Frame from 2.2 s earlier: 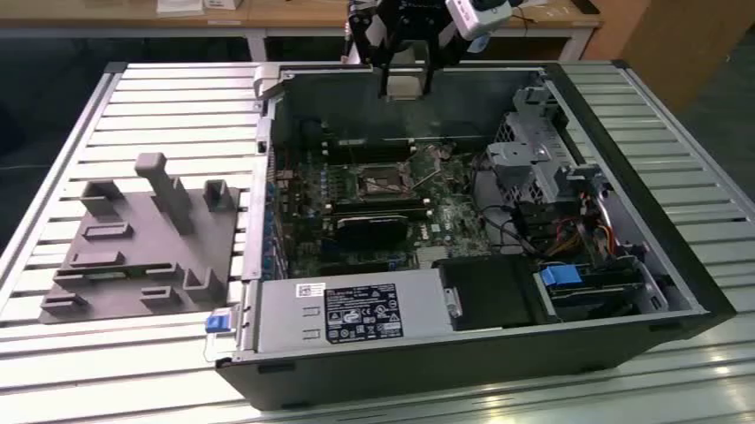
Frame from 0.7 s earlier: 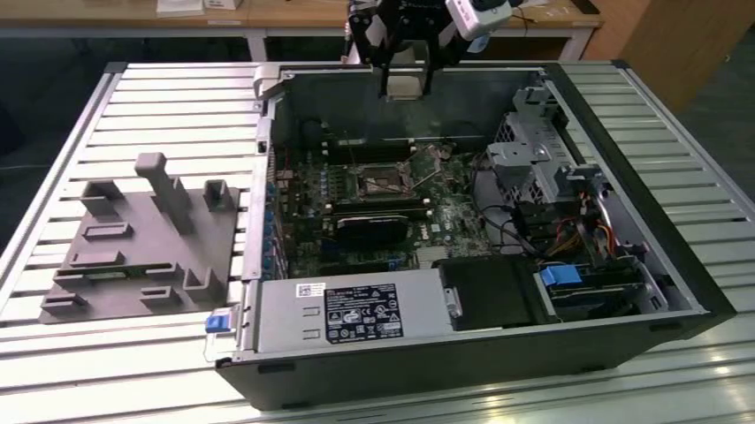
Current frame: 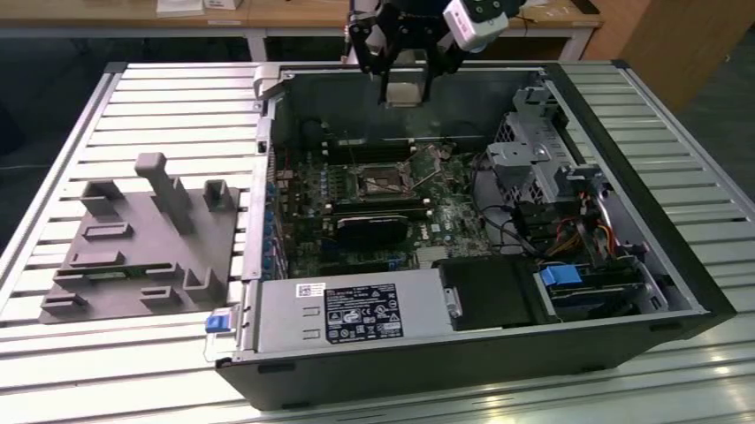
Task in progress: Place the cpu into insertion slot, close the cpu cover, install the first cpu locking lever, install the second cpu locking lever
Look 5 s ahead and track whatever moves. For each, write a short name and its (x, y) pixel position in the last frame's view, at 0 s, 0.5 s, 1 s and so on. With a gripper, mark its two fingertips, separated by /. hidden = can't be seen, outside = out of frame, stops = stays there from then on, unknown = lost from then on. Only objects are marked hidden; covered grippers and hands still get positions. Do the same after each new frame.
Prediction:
silver square CPU chip: (403, 94) (402, 101) (400, 107) (399, 112) (397, 118) (395, 123) (393, 128) (392, 133) stops
gripper: (422, 98)/(386, 97) (421, 104)/(386, 103) (419, 109)/(385, 109) (417, 115)/(383, 115) (414, 121)/(381, 121) (412, 126)/(379, 126) (410, 131)/(378, 132) (409, 136)/(377, 137) (409, 138)/(377, 137) stops

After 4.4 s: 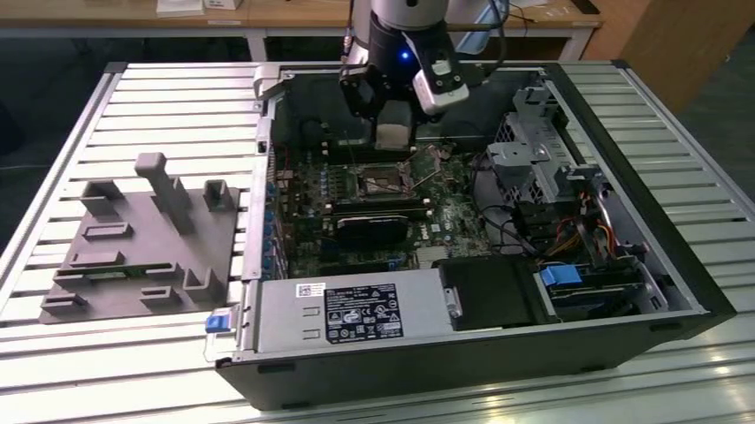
gripper: (410, 140)/(378, 137) (411, 142)/(379, 137) (412, 144)/(380, 137) (412, 146)/(382, 137) (413, 147)/(383, 137) (413, 150)/(385, 137) (413, 152)/(386, 138) (413, 154)/(388, 139) (413, 156)/(390, 140) stops

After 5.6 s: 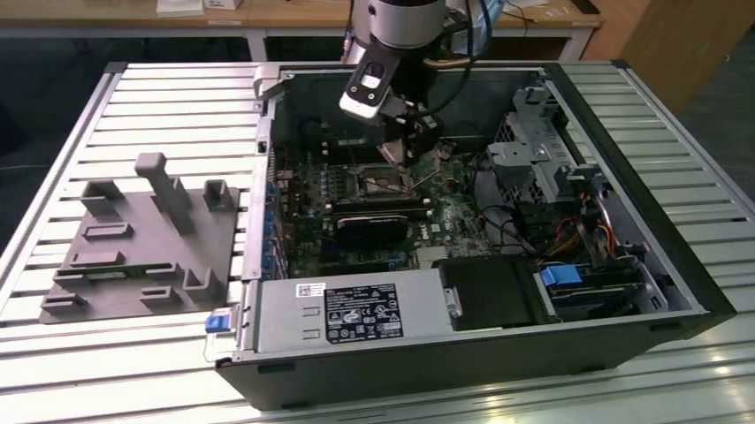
silver square CPU chip: (396, 152) (396, 153) (396, 155) (395, 157) (395, 158) (393, 160) (392, 162) (390, 164) (389, 167) stops
gripper: (411, 163)/(395, 143) (410, 166)/(396, 145) (409, 168)/(398, 146) (407, 171)/(399, 149) (404, 173)/(397, 151) (401, 173)/(395, 152) (398, 175)/(391, 153) (396, 177)/(390, 156) (395, 179)/(389, 158) stops

